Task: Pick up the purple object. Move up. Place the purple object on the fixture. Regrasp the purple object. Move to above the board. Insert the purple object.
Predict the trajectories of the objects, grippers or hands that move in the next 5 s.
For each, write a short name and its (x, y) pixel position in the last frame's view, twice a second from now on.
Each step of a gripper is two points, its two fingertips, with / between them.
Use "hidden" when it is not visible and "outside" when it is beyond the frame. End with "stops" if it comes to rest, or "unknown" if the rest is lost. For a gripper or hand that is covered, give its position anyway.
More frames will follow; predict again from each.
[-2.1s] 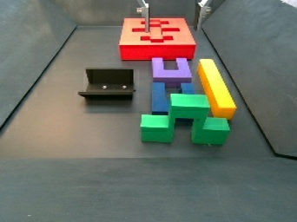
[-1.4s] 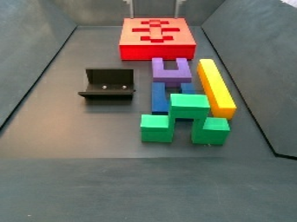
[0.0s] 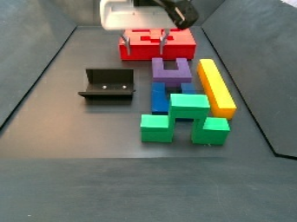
purple U-shaped block: (171, 73) (171, 73) (170, 73) (168, 72) (167, 72) (166, 73) (168, 67) (169, 61) (170, 57) (158, 47) (139, 36)
gripper: (129, 53)/(159, 53) (137, 56)/(166, 55) (137, 65)/(164, 64) (146, 65)/(158, 65) (145, 65)/(157, 64) (144, 66)/(156, 65) (145, 64)/(157, 64) (145, 51)/(158, 51) (146, 51)/(159, 51) (134, 36)/(148, 36) (114, 19)/(131, 20)

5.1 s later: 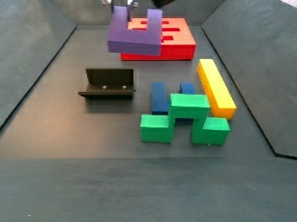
purple U-shaped block: (135, 33) (121, 41) (109, 52) (104, 58) (103, 60) (102, 64) (101, 68) (100, 72) stops
gripper: (111, 16)/(128, 18) (97, 17)/(115, 20) (86, 33)/(102, 36) (79, 38)/(96, 41) (77, 44)/(94, 45) (77, 49)/(93, 49) (75, 54)/(91, 55) (69, 55)/(98, 56) (62, 37)/(98, 39) (51, 25)/(88, 27) (47, 25)/(85, 29)

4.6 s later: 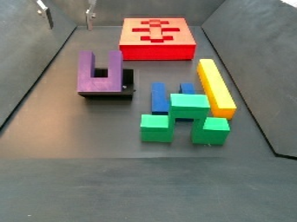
gripper: (50, 25)/(86, 28) (47, 25)/(84, 29) (47, 24)/(85, 28) (54, 28)/(92, 31) (65, 43)/(100, 45) (67, 50)/(102, 50) (60, 60)/(93, 61) (57, 65)/(91, 66) (58, 55)/(91, 57) (60, 52)/(92, 54) (60, 53)/(92, 55)

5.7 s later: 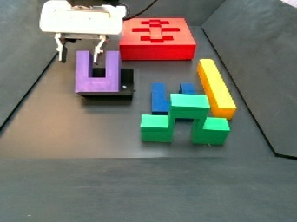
purple U-shaped block: (98, 73) (96, 73) (94, 72) (95, 72) (90, 51) (76, 0) hidden hidden hidden hidden hidden
gripper: (62, 61)/(94, 63) (72, 61)/(86, 62) (74, 61)/(88, 62) (75, 62)/(89, 62) (72, 53)/(86, 53) outside outside outside outside outside outside

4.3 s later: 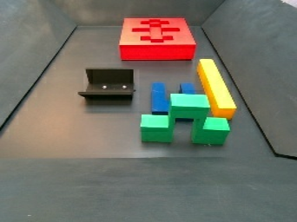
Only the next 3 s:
purple U-shaped block: hidden hidden hidden (152, 4) (153, 7) (155, 10) (155, 11)

